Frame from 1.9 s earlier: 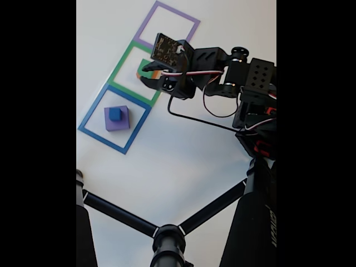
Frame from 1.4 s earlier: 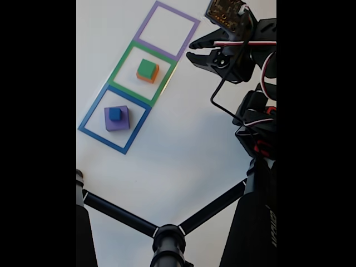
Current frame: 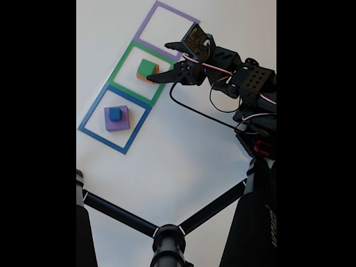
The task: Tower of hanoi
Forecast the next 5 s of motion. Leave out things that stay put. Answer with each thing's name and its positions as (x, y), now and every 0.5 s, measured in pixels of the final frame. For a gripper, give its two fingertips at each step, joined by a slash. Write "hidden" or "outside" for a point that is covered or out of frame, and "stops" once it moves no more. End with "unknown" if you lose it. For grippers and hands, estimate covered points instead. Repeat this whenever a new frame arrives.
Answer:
green cube: (147, 69) (147, 69) (147, 69) (147, 69) (147, 69) (147, 68) (143, 61) (157, 42) (194, 26) (215, 16) (199, 15)
black robot gripper: (165, 46)/(147, 78) (160, 52)/(144, 85) (155, 54)/(140, 87) (152, 58)/(138, 91) (151, 59)/(138, 85) (151, 59)/(141, 77) (147, 53)/(138, 69) (162, 32)/(151, 51) (201, 17)/(186, 34) (223, 8)/(205, 23) (206, 9)/(190, 21)

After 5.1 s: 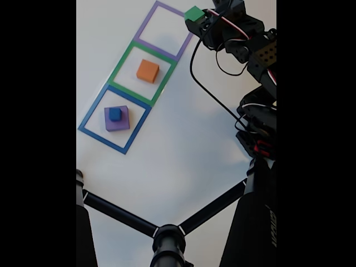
green cube: (194, 16) (177, 21) (172, 29) stops
black robot gripper: (201, 10)/(186, 22) (184, 14)/(169, 26) (179, 23)/(165, 34) (176, 24)/(163, 34) (177, 26)/(159, 42) (173, 18)/(161, 29) (175, 35)/(172, 41) (190, 57)/(188, 66) (193, 75)/(193, 86) (156, 91)/(157, 114) (133, 96)/(132, 126)

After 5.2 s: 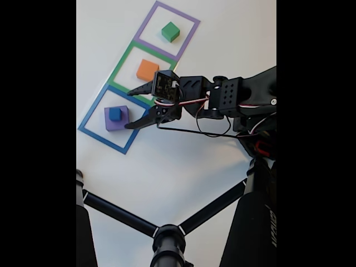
small blue cube: (115, 114) (115, 114) (115, 114) (115, 114) (115, 114) (115, 113) (115, 110) (117, 93) (148, 52) (188, 15) (192, 9)
black robot gripper: (127, 94)/(125, 126) (126, 93)/(123, 127) (117, 96)/(114, 130) (116, 102)/(115, 134) (114, 104)/(112, 132) (114, 104)/(112, 122) (113, 102)/(112, 116) (116, 85)/(113, 99) (149, 44)/(142, 60) (192, 8)/(181, 24) (198, 3)/(185, 17)

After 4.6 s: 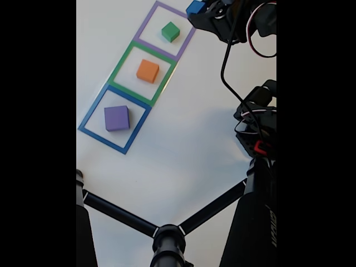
small blue cube: (196, 8) (192, 10) (187, 11) (181, 15) (174, 20) (172, 23) (170, 25) stops
black robot gripper: (201, 2)/(189, 17) (197, 4)/(184, 16) (193, 6)/(180, 16) (186, 10)/(174, 19) (179, 15)/(167, 24) (177, 18)/(166, 27) (175, 19)/(164, 28) (174, 21)/(164, 31) (176, 19)/(167, 28) (178, 17)/(171, 25) (180, 27)/(173, 35)

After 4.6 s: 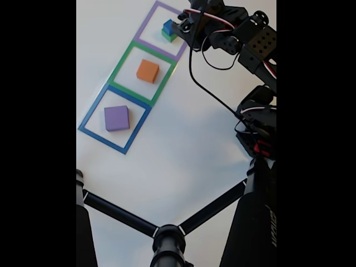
black robot gripper: (179, 17)/(172, 24) (180, 29)/(174, 38) (181, 42)/(176, 52) (182, 54)/(177, 67) (167, 55)/(156, 81) (158, 55)/(143, 89) (156, 56)/(141, 88) (154, 57)/(139, 88) (153, 59)/(139, 86) (153, 61)/(141, 83) (153, 59)/(142, 79)

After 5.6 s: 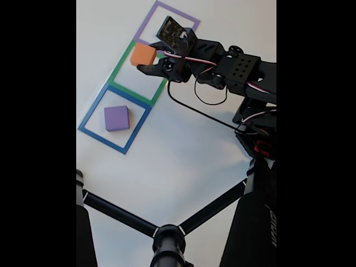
orange cube: (144, 56) (164, 64) (174, 76) (163, 90) (138, 103) (116, 106) (113, 113) (114, 113) (115, 112) (115, 114) (116, 115)
black robot gripper: (150, 45)/(137, 67) (169, 50)/(159, 78) (176, 59)/(170, 91) (164, 73)/(161, 104) (139, 89)/(136, 115) (118, 93)/(114, 117) (113, 100)/(110, 123) (114, 100)/(112, 123) (116, 100)/(113, 123) (115, 102)/(112, 125) (114, 102)/(112, 129)

